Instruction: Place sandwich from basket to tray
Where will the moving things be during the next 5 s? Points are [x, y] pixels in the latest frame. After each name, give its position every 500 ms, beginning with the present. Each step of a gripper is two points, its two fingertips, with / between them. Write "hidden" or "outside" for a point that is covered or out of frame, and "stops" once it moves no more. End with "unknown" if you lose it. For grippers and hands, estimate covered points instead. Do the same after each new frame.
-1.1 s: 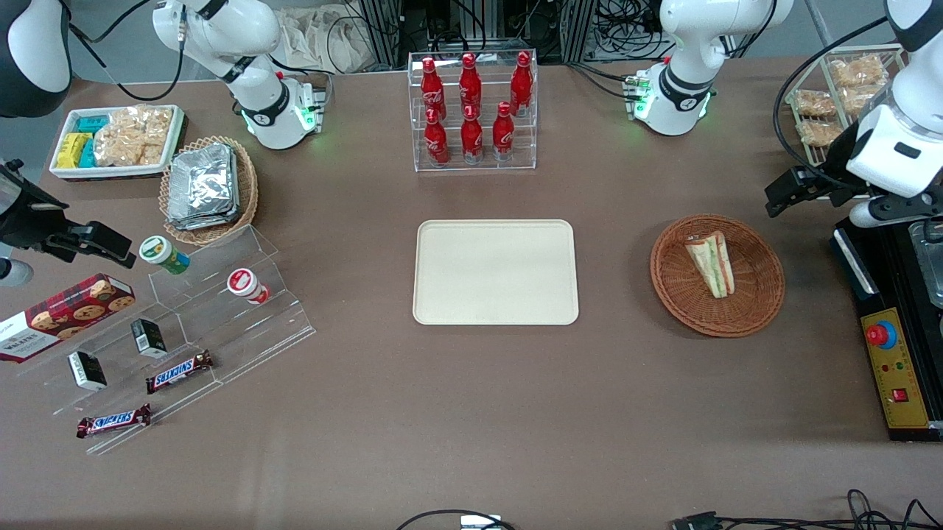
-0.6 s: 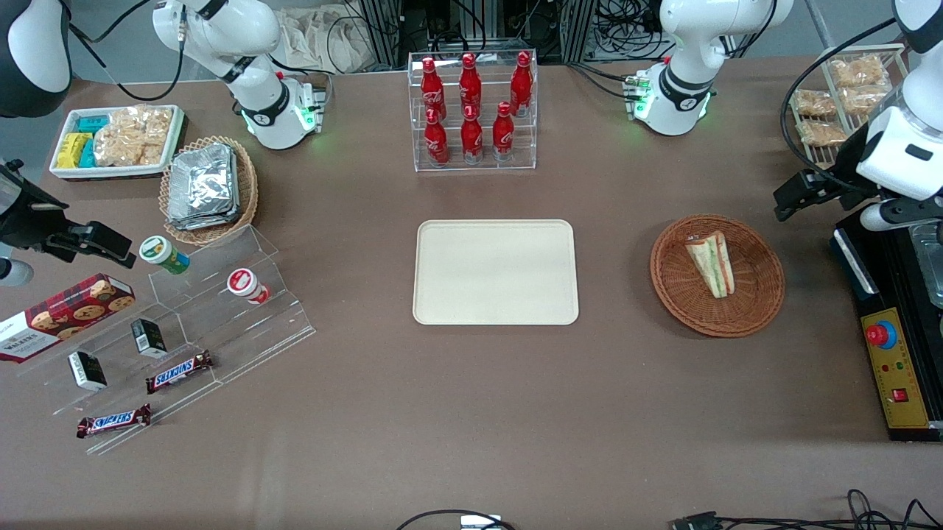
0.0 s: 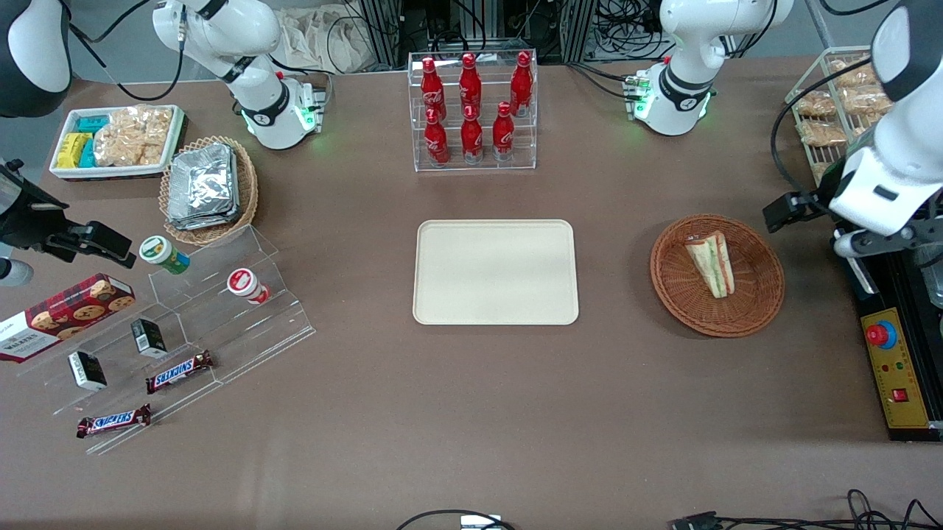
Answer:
wrapped triangular sandwich: [712, 264] [712, 264] [712, 264] [712, 264] [716, 262] [720, 261] [744, 250] [772, 219] [698, 206] [583, 233] [566, 268]
gripper: [773, 226]/[831, 215] [724, 252]/[772, 241] [699, 254]/[740, 243] [688, 254]/[726, 244] [692, 255]/[730, 247] [703, 255]/[717, 252] [737, 237]/[745, 236] [810, 180]/[821, 178] [680, 182]/[690, 182] [571, 196]/[580, 196] [554, 251]/[562, 252]

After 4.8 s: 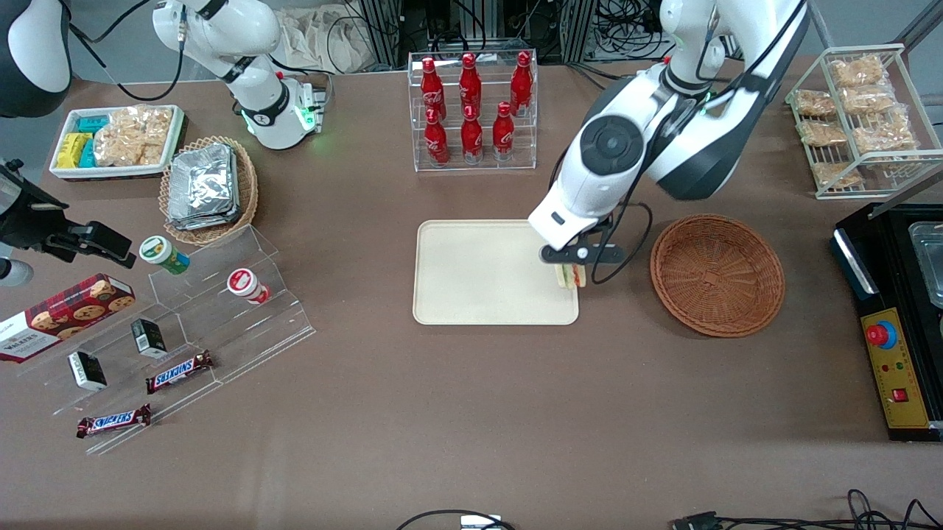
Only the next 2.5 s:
wrapped triangular sandwich: [570, 265] [560, 271] [550, 277] stops
gripper: [562, 233]/[570, 233] [543, 262]/[551, 263] [542, 266]/[549, 267] [531, 266]/[562, 267] [537, 260]/[580, 257] [654, 237]/[707, 230]

